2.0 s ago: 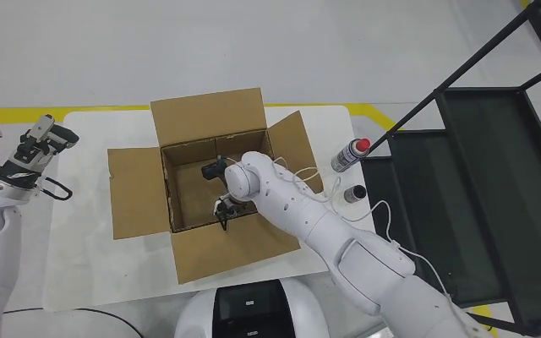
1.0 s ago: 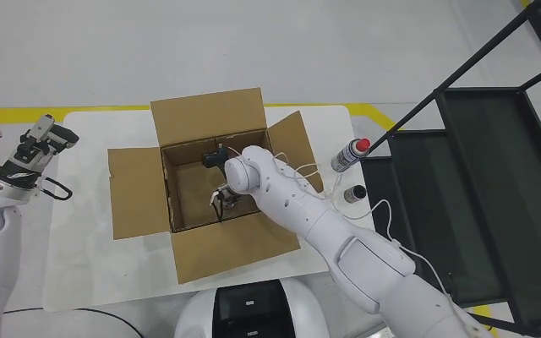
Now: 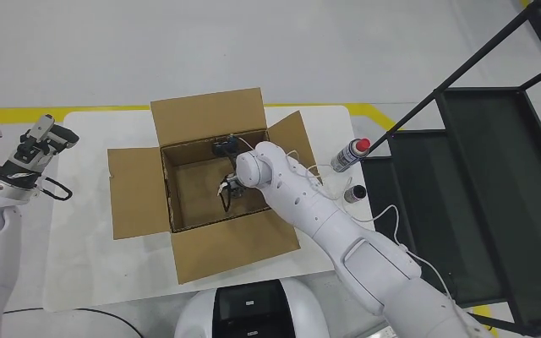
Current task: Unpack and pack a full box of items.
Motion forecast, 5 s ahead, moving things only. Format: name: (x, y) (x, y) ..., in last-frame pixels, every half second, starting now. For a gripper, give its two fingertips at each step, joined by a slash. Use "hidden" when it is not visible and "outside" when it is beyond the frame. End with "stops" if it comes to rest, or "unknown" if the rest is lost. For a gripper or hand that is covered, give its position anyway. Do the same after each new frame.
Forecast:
silver metal flange: (236, 190) (236, 190) (236, 190) (236, 190) (231, 191) (230, 189) (231, 188) (231, 188) (231, 188) (229, 188) (250, 184)
robot's right gripper: (217, 189)/(243, 181) (212, 191)/(250, 179) (220, 191)/(245, 183) (225, 191)/(241, 186) (227, 188)/(233, 186) (226, 187)/(232, 184) (226, 186)/(233, 183) (226, 186)/(233, 183) (226, 186)/(233, 183) (225, 188)/(232, 184) (242, 180)/(249, 177)

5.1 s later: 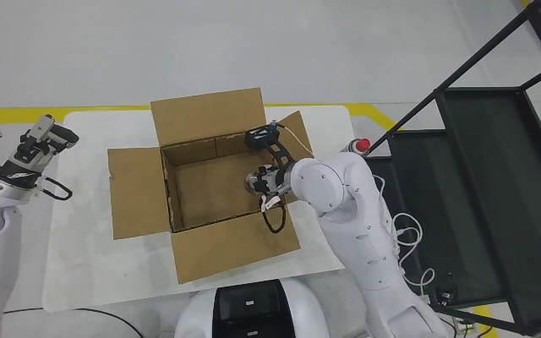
silver metal flange: (255, 183) (260, 187) (265, 191) (265, 191) (265, 191) (265, 191) (265, 191) (267, 194) (300, 213) (323, 223) (333, 225)
robot's right gripper: (250, 182)/(257, 179) (260, 190)/(268, 187) (260, 190)/(268, 187) (260, 190)/(268, 187) (260, 190)/(268, 187) (260, 190)/(268, 187) (260, 190)/(268, 187) (259, 193)/(266, 189) (296, 210)/(303, 207) (323, 221)/(329, 219) (330, 230)/(337, 229)

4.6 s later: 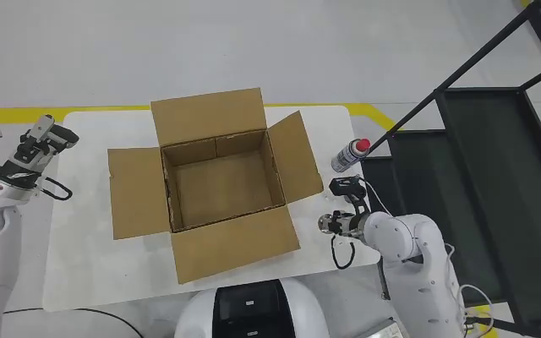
robot's right gripper: (324, 222)/(330, 221) (332, 228)/(338, 228) (335, 221)/(341, 222) (325, 221)/(345, 225) (322, 224)/(360, 228) (331, 225)/(372, 227) (331, 225)/(371, 227) (320, 230)/(361, 230) (320, 228)/(354, 230) (323, 224)/(348, 227) (326, 225)/(343, 227)

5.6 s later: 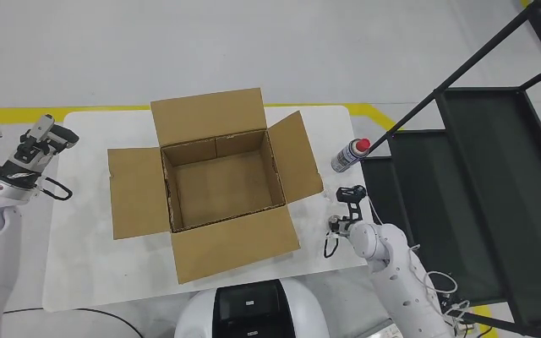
silver metal flange: (336, 224) (334, 224) (324, 222) (282, 210) (261, 198) (257, 194) (250, 188) hidden hidden (244, 191) (244, 191)
robot's right gripper: (333, 223)/(338, 224) (336, 225)/(342, 224) (321, 229)/(327, 225) (278, 217)/(283, 211) (259, 202)/(264, 197) (257, 202)/(263, 197) (241, 186)/(246, 181) (240, 192)/(245, 188) (238, 194)/(252, 183) (222, 190)/(264, 162) (274, 204)/(316, 172)

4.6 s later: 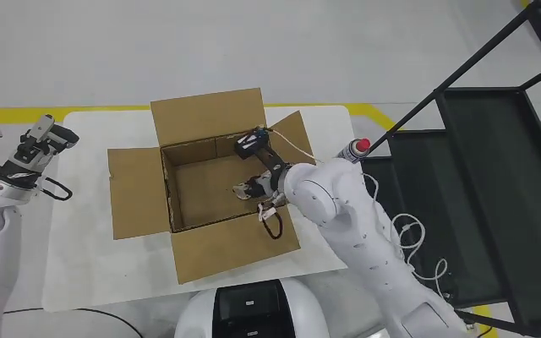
dark hollow metal cylinder: hidden hidden (355, 194) (355, 194) (355, 194) (355, 194) (355, 194) (352, 194) (349, 194) (318, 188) (269, 179)
robot's right gripper: (232, 193)/(274, 162) (277, 205)/(318, 173) (277, 205)/(318, 173) (340, 187)/(383, 178) (343, 194)/(382, 191) (342, 192)/(379, 191) (339, 191)/(375, 190) (347, 191)/(360, 190) (345, 201)/(359, 197) (311, 187)/(325, 175) (253, 186)/(266, 173)

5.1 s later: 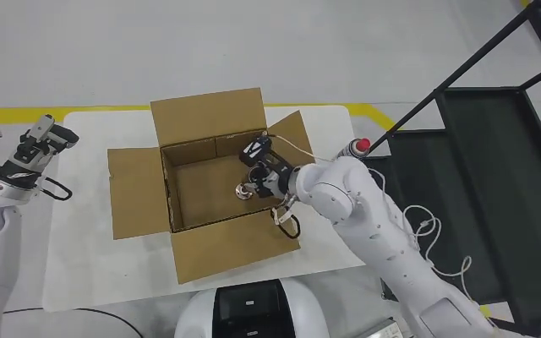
dark hollow metal cylinder: (259, 177) (249, 178) (245, 178) (233, 177) (228, 184) stops
robot's right gripper: (247, 186)/(259, 173) (240, 186)/(252, 173) (239, 187)/(251, 174) (225, 185)/(236, 172) (221, 190)/(232, 178) (206, 201)/(236, 167) (238, 183)/(281, 145) (262, 182)/(305, 147) (300, 153)/(346, 133) (350, 153)/(394, 151) (350, 153)/(393, 151)

